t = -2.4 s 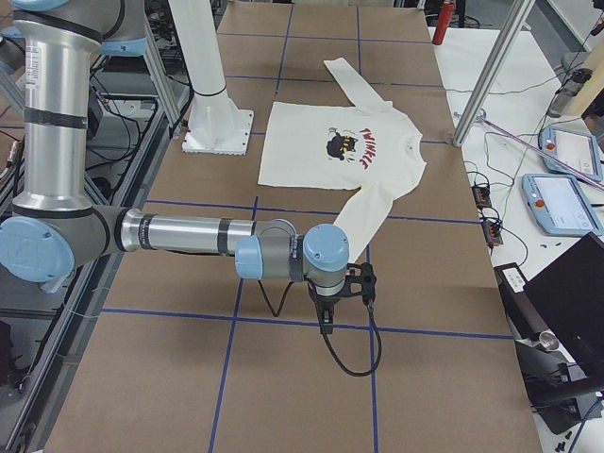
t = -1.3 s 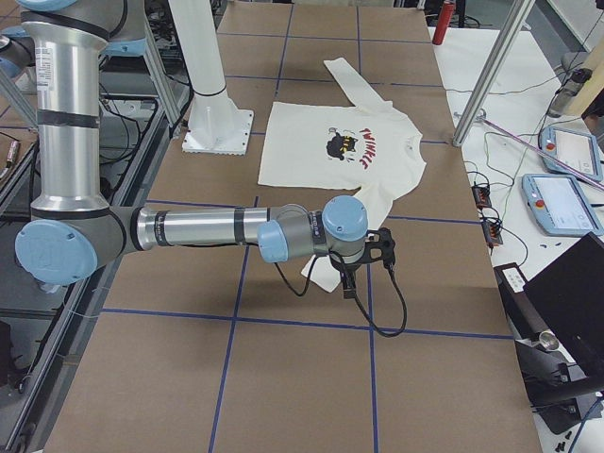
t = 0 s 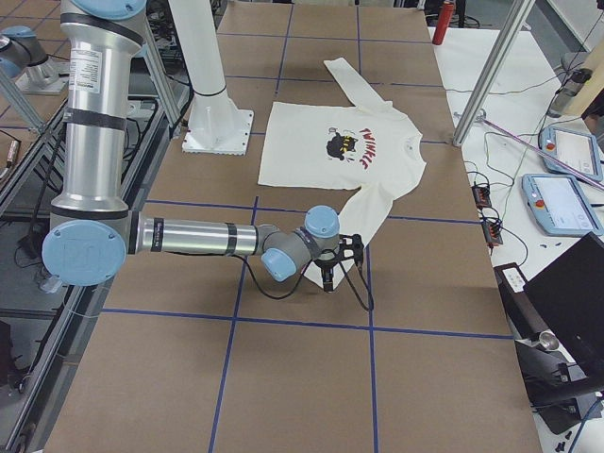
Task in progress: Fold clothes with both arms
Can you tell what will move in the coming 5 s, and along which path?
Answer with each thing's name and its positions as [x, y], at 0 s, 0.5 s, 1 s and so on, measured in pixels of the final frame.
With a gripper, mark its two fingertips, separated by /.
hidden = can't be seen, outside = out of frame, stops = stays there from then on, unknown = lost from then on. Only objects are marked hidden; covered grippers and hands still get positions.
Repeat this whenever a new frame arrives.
robot's right gripper: [327, 260]/[329, 286] [319, 264]/[321, 290] [316, 269]/[317, 294] [315, 274]/[316, 293] [317, 276]/[317, 288] [320, 278]/[320, 278] [338, 249]/[338, 249] [376, 177]/[376, 177] [397, 105]/[397, 106] [387, 92]/[387, 93] [385, 92]/[385, 92]

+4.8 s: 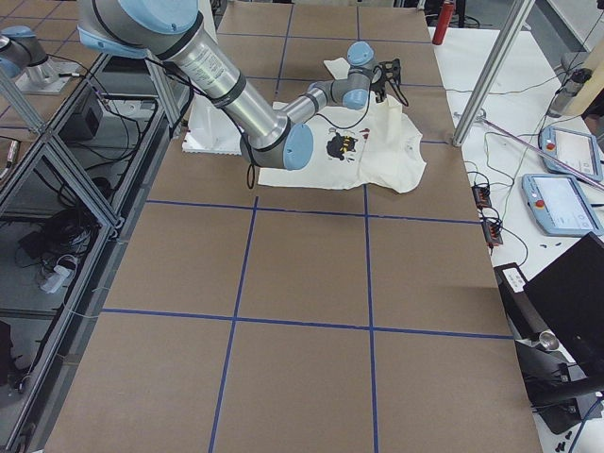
robot's left gripper: outside/[359, 2] outside/[359, 2] outside/[359, 4] [359, 13]/[358, 21] [346, 36]/[349, 43] [335, 53]/[340, 60] [334, 55]/[338, 63] [334, 56]/[338, 64] [333, 56]/[337, 64] [333, 58]/[337, 65] [334, 61]/[335, 65]
robot's right gripper: [385, 96]/[385, 96] [383, 80]/[384, 86] [377, 81]/[378, 99] [380, 99]/[379, 118] [389, 131]/[389, 148] [386, 162]/[389, 183] [383, 172]/[386, 194] stops

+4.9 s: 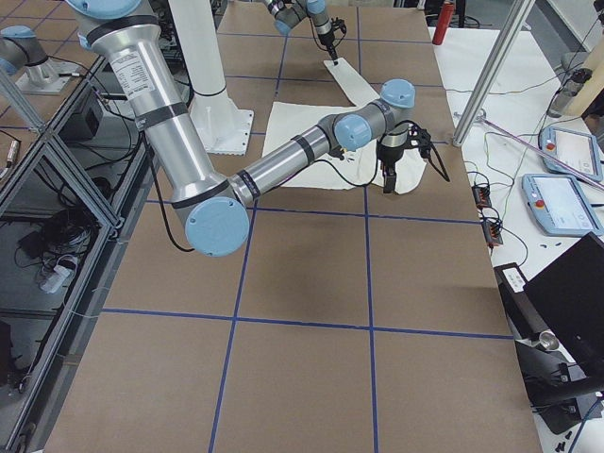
robot's left gripper: [333, 61]/[335, 65] [334, 64]/[334, 64] [334, 65]/[334, 65] [353, 62]/[353, 62] [369, 59]/[369, 59] [386, 82]/[386, 82] [381, 122]/[381, 122] [367, 151]/[367, 151] [364, 155]/[367, 162] [363, 140]/[364, 150] [350, 95]/[347, 106]
robot's right gripper: [383, 170]/[387, 192] [384, 170]/[387, 192] [383, 175]/[386, 197] [371, 196]/[372, 219] [352, 225]/[353, 250] [348, 230]/[349, 256] [350, 229]/[351, 255] [352, 227]/[352, 252] [354, 222]/[353, 247] [352, 207]/[350, 232] [332, 181]/[327, 202]

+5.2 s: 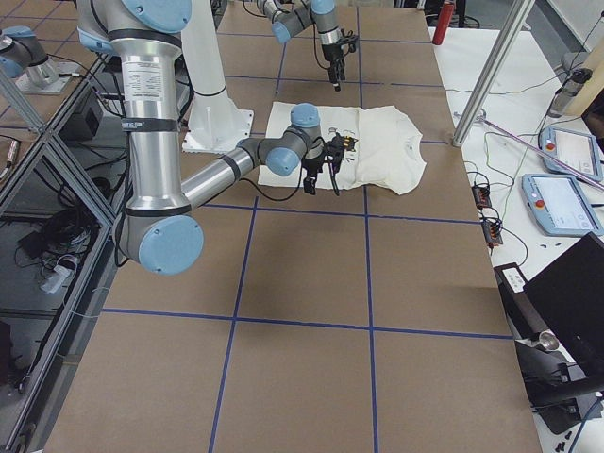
robot's left gripper: [343, 81]/[338, 92] [332, 57]/[326, 65] [330, 48]/[326, 58] [328, 51]/[324, 61] [321, 55]/[317, 65] [318, 54]/[314, 64] [318, 54]/[314, 63] [318, 54]/[314, 63] [295, 69]/[297, 80] [267, 92]/[270, 104] [273, 96]/[276, 108]
robot's right gripper: [319, 173]/[313, 193] [290, 158]/[283, 178] [277, 159]/[271, 178] [275, 164]/[267, 182] [270, 171]/[263, 189] [266, 176]/[259, 193] [264, 179]/[260, 188] [263, 180]/[263, 180] [266, 175]/[266, 176] [270, 171]/[270, 171] [272, 168]/[272, 169]

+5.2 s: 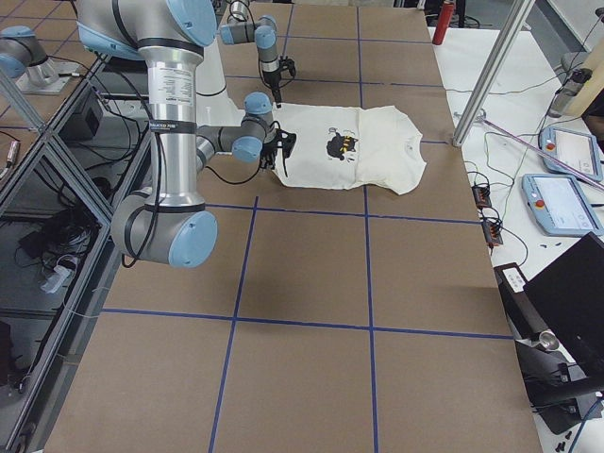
white long-sleeved printed shirt: [344, 147] [344, 147] [344, 147] [344, 147] [344, 147] [344, 147] [344, 146] [342, 145] [333, 143] [319, 141] [323, 141]
robot's left gripper: [275, 97]/[279, 108] [276, 101]/[279, 111] [276, 101]/[279, 110] [276, 100]/[279, 109] [276, 101]/[279, 109] [277, 104]/[278, 107] [277, 105]/[277, 105] [275, 96]/[275, 97] [264, 81]/[264, 81] [248, 75]/[248, 75] [265, 75]/[265, 76]
robot's right gripper: [273, 168]/[272, 168] [273, 168]/[273, 169] [273, 168]/[273, 168] [275, 168]/[274, 169] [274, 169]/[274, 169] [274, 170]/[274, 170] [275, 170]/[275, 171] [273, 167]/[273, 168] [252, 153]/[252, 154] [238, 143]/[238, 144] [275, 149]/[275, 149]

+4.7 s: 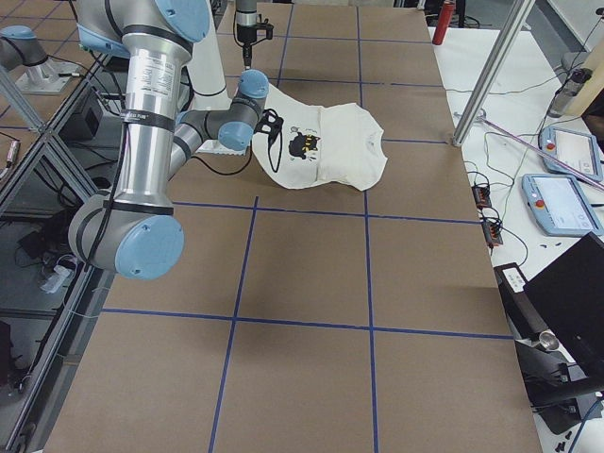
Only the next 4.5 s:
white long-sleeved printed shirt: [315, 141] [326, 142] [337, 143] [339, 143] [341, 144] stops
robot's left gripper: [249, 75]/[249, 75] [278, 78]/[278, 78] [316, 81]/[316, 82] [332, 81]/[332, 81] [351, 90]/[351, 90] [360, 94]/[361, 95] [362, 97]/[363, 98] [364, 99]/[364, 99] [363, 96]/[366, 102] [361, 90]/[367, 100]
robot's right gripper: [246, 145]/[246, 145] [291, 150]/[291, 150] [333, 159]/[333, 159] [354, 159]/[354, 160] [364, 166]/[363, 167] [368, 169]/[368, 169] [372, 170]/[372, 171] [374, 168]/[373, 169] [373, 163]/[370, 172] [356, 159]/[349, 178]

